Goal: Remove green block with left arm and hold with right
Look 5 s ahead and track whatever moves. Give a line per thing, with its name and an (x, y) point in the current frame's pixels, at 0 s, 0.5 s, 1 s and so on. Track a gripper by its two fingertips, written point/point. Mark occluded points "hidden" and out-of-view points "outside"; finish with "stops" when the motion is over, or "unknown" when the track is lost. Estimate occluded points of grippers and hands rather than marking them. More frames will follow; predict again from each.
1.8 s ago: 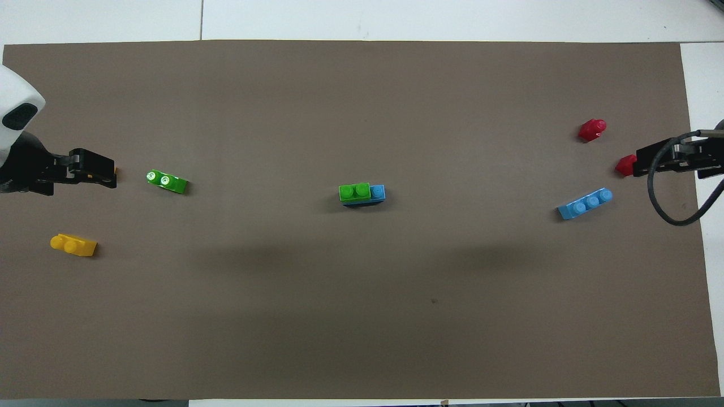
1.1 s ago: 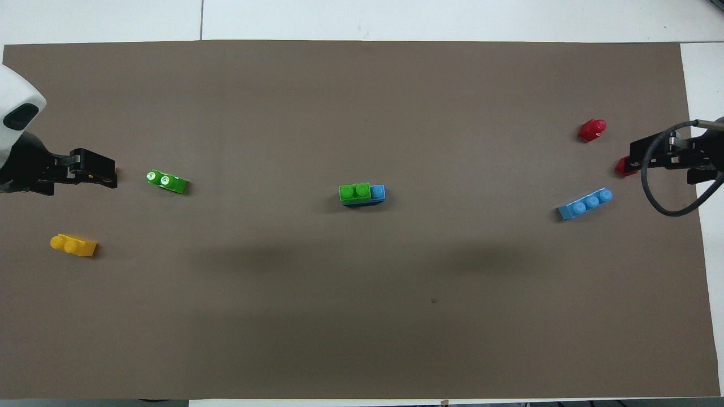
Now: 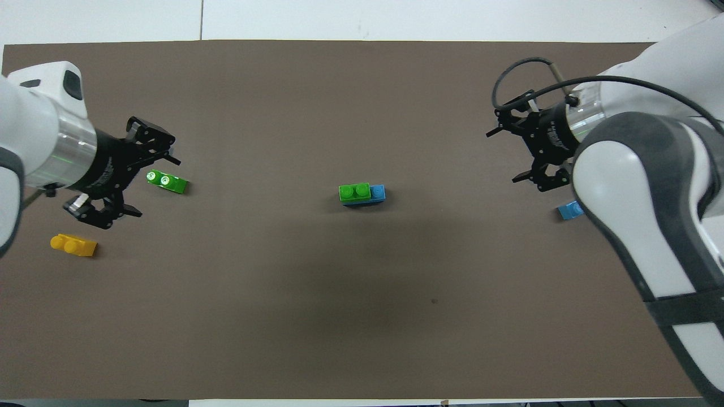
short green block: (355, 192) (355, 192) (355, 192) (355, 192) (355, 192) (355, 192) (355, 192) (355, 192) (355, 192) (354, 191) (326, 195)
long blue block: (364, 196) (364, 196) (364, 196) (364, 196) (364, 196) (364, 196) (364, 196) (364, 196) (364, 196) (364, 196) (386, 192)
robot's left gripper: (211, 160)/(190, 211) (290, 153)/(300, 198) (335, 167)/(352, 208) (338, 168)/(354, 206) (341, 176)/(356, 213) (344, 178)/(358, 216) (344, 178)/(358, 215) (346, 182)/(357, 213) (351, 187)/(356, 203) (350, 185)/(355, 200) (288, 193)/(289, 211)
robot's right gripper: (476, 180)/(456, 138) (428, 193)/(418, 151) (411, 198)/(403, 159) (396, 200)/(391, 159) (388, 207)/(385, 167) (382, 212)/(380, 173) (382, 209)/(381, 178) (381, 200)/(380, 186) (381, 200)/(381, 186) (382, 199)/(381, 185) (388, 190)/(387, 175)

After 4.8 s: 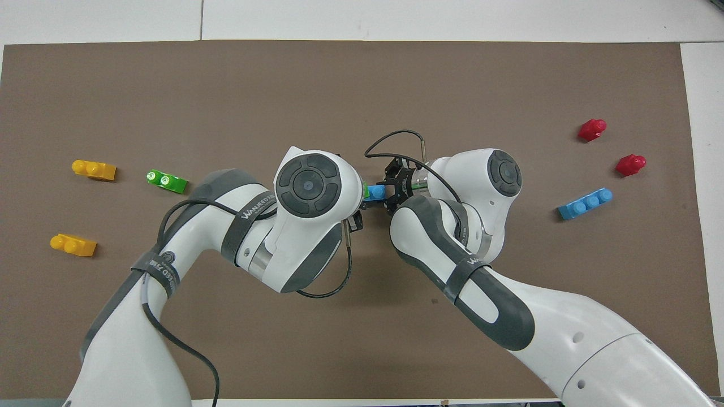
short green block: (353, 191) (295, 199) (237, 206) (180, 214) (131, 221) (130, 222) (129, 223) (128, 225) stops
long blue block: (364, 196) (410, 187) (457, 179) (503, 171) (542, 164) (539, 163) stops
robot's left gripper: (330, 193)/(334, 210) (223, 200)/(220, 218) (150, 205)/(141, 221) (150, 205)/(141, 221) (135, 208)/(124, 224) (134, 209)/(123, 224) (134, 209)/(123, 224) (134, 213)/(121, 226) stops
robot's right gripper: (382, 198)/(381, 184) (446, 166)/(444, 150) (556, 168)/(553, 153) (565, 174)/(561, 159) (554, 165)/(550, 151) (554, 165)/(550, 148) (572, 165)/(563, 129) (637, 147)/(603, 118) (645, 158)/(589, 152) (658, 187)/(597, 189) (679, 186)/(617, 189)

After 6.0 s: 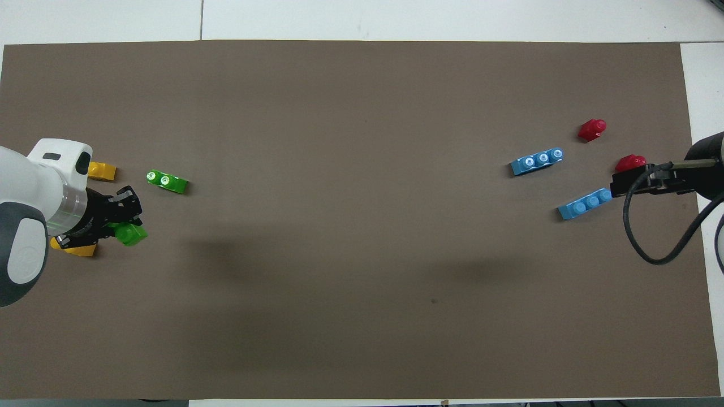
short green block: (126, 232) (126, 233) (126, 235) (123, 238) (115, 251) (122, 254) (153, 244) (164, 237) stops
robot's left gripper: (135, 220)/(119, 231) (135, 222)/(118, 232) (135, 222)/(118, 232) (129, 236)/(110, 241) (133, 240)/(113, 245) (134, 249)/(116, 248) (161, 244)/(145, 243) (178, 237)/(156, 237) (146, 219)/(97, 219) (102, 211)/(43, 212) (110, 173)/(54, 173)

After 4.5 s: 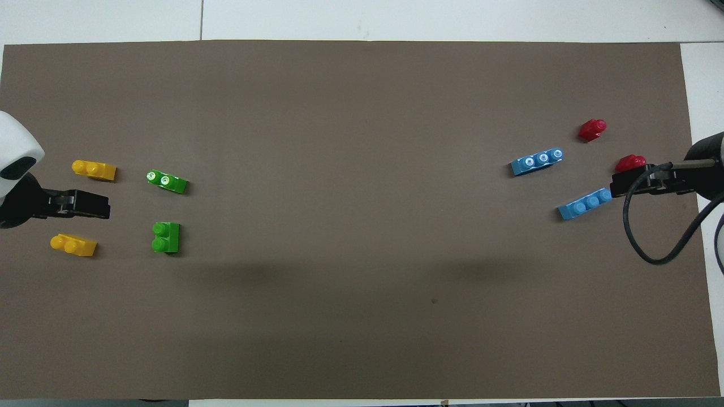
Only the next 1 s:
robot's left gripper: (102, 211)/(43, 212) (110, 173)/(54, 173) (105, 190)/(47, 190)

